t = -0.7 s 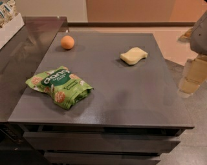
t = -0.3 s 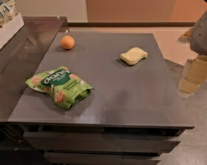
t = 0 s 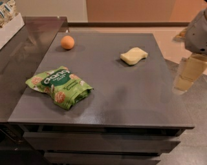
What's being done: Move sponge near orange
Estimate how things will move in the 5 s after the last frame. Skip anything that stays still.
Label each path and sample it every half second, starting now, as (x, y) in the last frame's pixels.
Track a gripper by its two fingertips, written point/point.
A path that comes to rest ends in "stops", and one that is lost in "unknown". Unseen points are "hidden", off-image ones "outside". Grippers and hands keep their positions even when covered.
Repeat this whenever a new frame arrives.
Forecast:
yellow sponge: (134, 56) (134, 56) (134, 56) (134, 56) (134, 56) (134, 56) (134, 56) (133, 56) (130, 54) (122, 49) (109, 47)
robot gripper: (178, 92)/(174, 39) (163, 84)/(160, 39) (149, 78)/(149, 40) (138, 74)/(141, 42) (134, 72)/(138, 45) (131, 69)/(137, 48) (130, 67)/(136, 49) (129, 64)/(133, 50) (127, 60)/(130, 52) (121, 55)/(124, 48) (109, 54)/(111, 46)

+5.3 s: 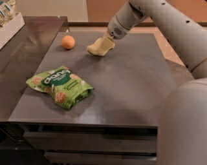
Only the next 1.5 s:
yellow sponge: (101, 47) (91, 49) (86, 49) (83, 48)
robot gripper: (101, 53)/(103, 46) (90, 55)/(93, 47) (85, 55)/(88, 47) (83, 54)/(86, 47)

